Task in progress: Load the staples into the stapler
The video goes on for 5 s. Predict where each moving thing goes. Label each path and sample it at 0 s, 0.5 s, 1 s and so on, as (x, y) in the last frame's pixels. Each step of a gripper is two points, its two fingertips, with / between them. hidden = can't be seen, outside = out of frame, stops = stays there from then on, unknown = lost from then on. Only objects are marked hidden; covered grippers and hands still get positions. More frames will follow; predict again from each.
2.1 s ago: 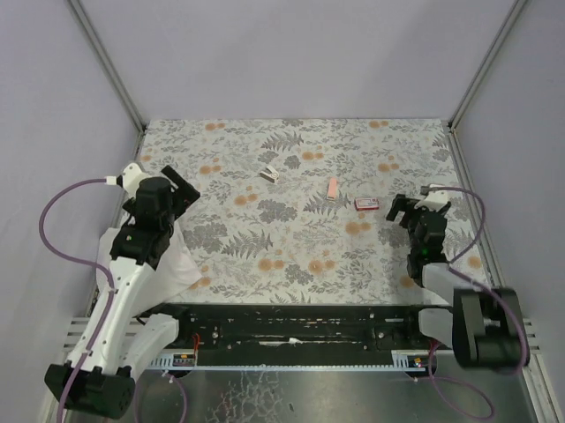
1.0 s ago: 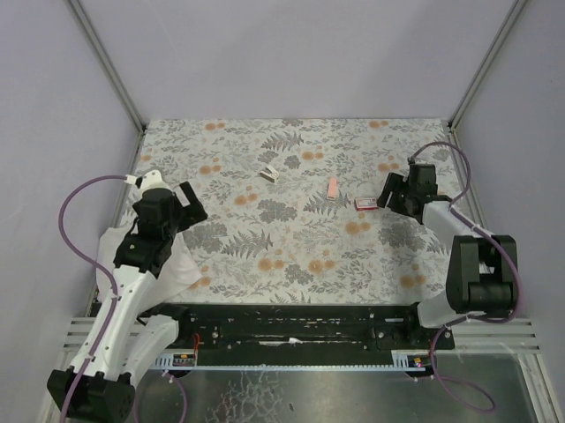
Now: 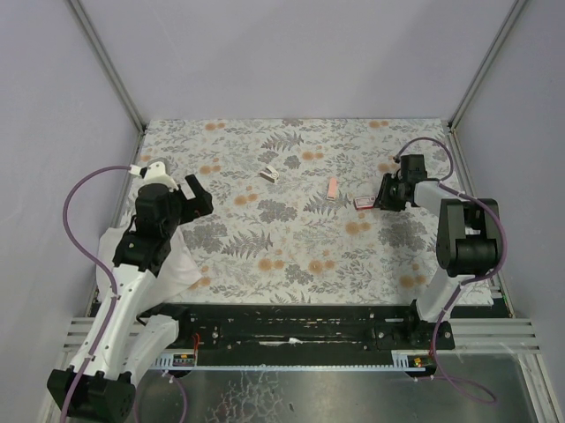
red and white staple box: (365, 203) (365, 203) (362, 205) (345, 219) (318, 246) stops
robot's left gripper: (179, 203)/(209, 194) (178, 200)/(208, 191) (183, 200)/(213, 193) (203, 209)/(229, 204) (247, 230)/(268, 232) (297, 249)/(314, 264) (299, 261)/(307, 262) (301, 258)/(305, 256) (298, 259)/(301, 258) (300, 256)/(304, 254) (302, 254)/(304, 253)
robot's right gripper: (374, 206)/(380, 207) (373, 201)/(379, 203) (374, 204)/(374, 204) (361, 219)/(361, 219) (325, 241)/(332, 241) (330, 229)/(341, 228) (325, 233)/(331, 233) (324, 241)/(329, 242) (322, 243)/(326, 243) stops

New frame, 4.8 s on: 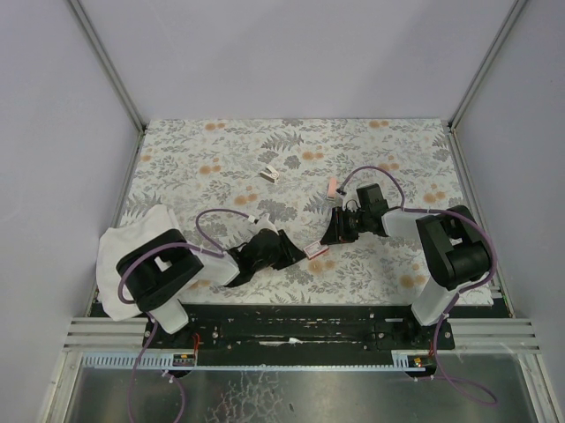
robot's left gripper: (300, 255)/(304, 253) (303, 253)/(305, 252) (303, 253)/(303, 253) (302, 253)/(302, 253) (302, 253)/(302, 253) (300, 252)/(300, 252) (298, 252)/(298, 252) (296, 252)/(299, 251) (303, 249)/(305, 248) (308, 247)/(309, 247) (309, 245)/(309, 245)

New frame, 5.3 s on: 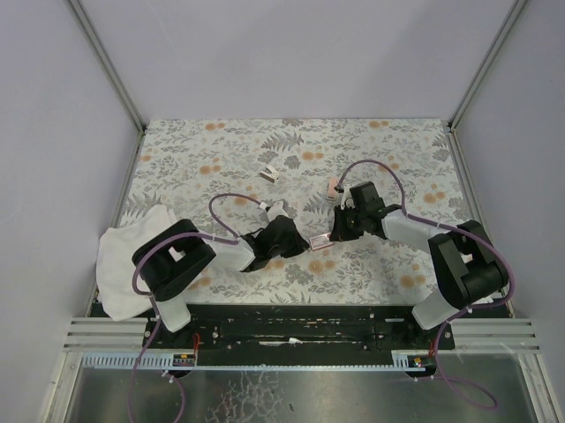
inner tray of staples: (318, 242) (317, 242) (313, 241) (313, 241) (313, 241) (313, 241) (309, 242) (306, 243) stops
robot's left gripper: (306, 243)/(306, 243) (305, 242)/(305, 242) (301, 244)/(301, 244) (300, 244)/(300, 244) (300, 244)/(300, 244) (300, 244)/(300, 244) (298, 244)/(298, 244) (295, 246)/(295, 246) (276, 242)/(300, 236) (247, 187)/(271, 179) (258, 184)/(279, 174)
robot's right gripper: (332, 238)/(332, 238) (332, 238)/(332, 238) (338, 239)/(340, 239) (334, 238)/(339, 238) (328, 234)/(332, 234) (329, 234)/(329, 234) (333, 234)/(333, 234) (336, 233)/(336, 233) (329, 230)/(347, 228) (328, 219)/(351, 214) (330, 217)/(353, 212)

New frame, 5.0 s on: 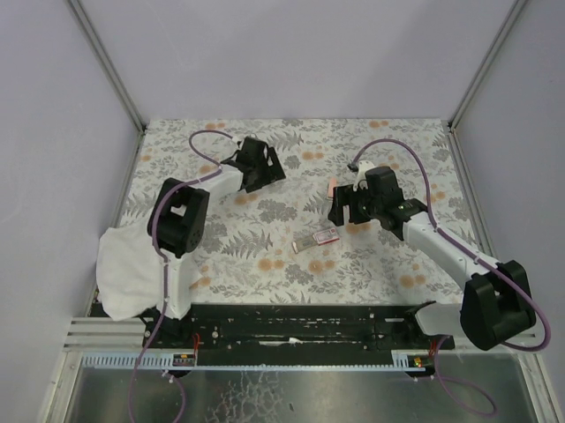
small white stapler: (269, 174) (269, 174) (266, 179) (260, 211) (273, 241) (287, 246) (286, 246) (285, 246) (285, 244) (290, 244) (294, 245)
robot's left gripper: (258, 184)/(279, 174) (263, 171)/(280, 163) (268, 167)/(272, 166) (256, 206)/(261, 206) (274, 245)/(279, 246) (284, 246)/(289, 248) (286, 247)/(291, 250) (277, 236)/(298, 246) (270, 223)/(285, 222) (281, 232)/(294, 229) (287, 234)/(298, 232)
robot's right gripper: (330, 217)/(353, 211) (330, 216)/(353, 211) (331, 216)/(354, 211) (325, 217)/(347, 213) (299, 229)/(312, 231) (290, 238)/(296, 240) (287, 245)/(291, 246) (287, 246)/(290, 246) (293, 233)/(295, 230) (302, 237)/(305, 233) (301, 239)/(304, 235)

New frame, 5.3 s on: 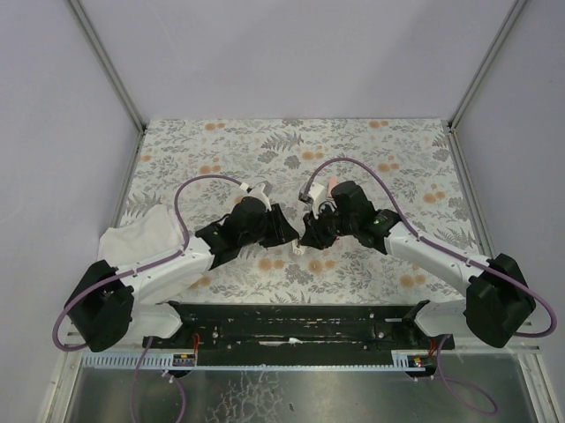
small white stapler: (298, 246) (298, 246) (298, 247) (292, 248) (284, 248) (275, 245) (284, 233) (282, 247) (283, 254) (285, 250) (285, 247)
robot's left gripper: (291, 234)/(297, 233) (293, 235)/(296, 235) (293, 238)/(295, 238) (289, 241)/(292, 240) (275, 239)/(275, 239) (263, 242)/(263, 241) (242, 255)/(253, 249) (274, 228)/(284, 238) (292, 241)/(298, 251) (292, 238)/(300, 254) (286, 234)/(297, 250)
robot's right gripper: (302, 241)/(305, 237) (302, 242)/(305, 237) (301, 244)/(304, 239) (297, 243)/(300, 238) (285, 240)/(288, 235) (281, 235)/(284, 231) (290, 218)/(294, 214) (287, 230)/(288, 226) (286, 235)/(287, 231) (287, 234)/(287, 231) (286, 230)/(287, 226)

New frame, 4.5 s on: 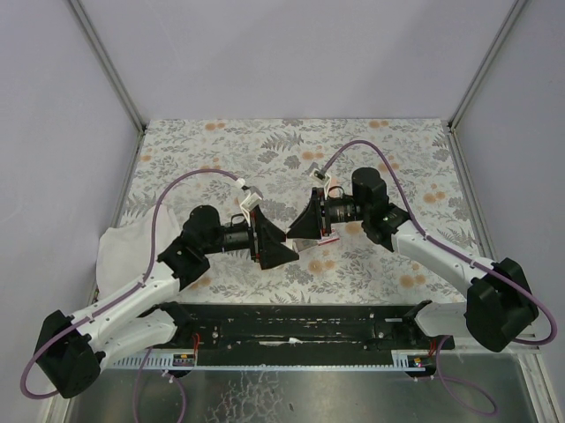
small white stapler: (285, 249) (284, 248) (280, 256) (281, 259) (280, 249) (270, 228) (263, 218) stops
robot's left gripper: (292, 238)/(300, 254) (286, 234)/(297, 250) (282, 232)/(294, 244) (292, 244)/(296, 251) (292, 244)/(294, 246) (274, 208)/(279, 208) (258, 209)/(266, 208) (248, 208)/(272, 205) (207, 182)/(232, 171) (192, 191)/(219, 181) (193, 192)/(219, 183)
robot's right gripper: (287, 234)/(287, 230) (286, 230)/(287, 226) (286, 237)/(286, 233) (286, 237)/(286, 233) (288, 235)/(293, 221) (310, 215)/(335, 205) (324, 218)/(352, 211) (322, 217)/(349, 212) (318, 188)/(342, 186) (328, 186)/(340, 185) (332, 185)/(339, 184)

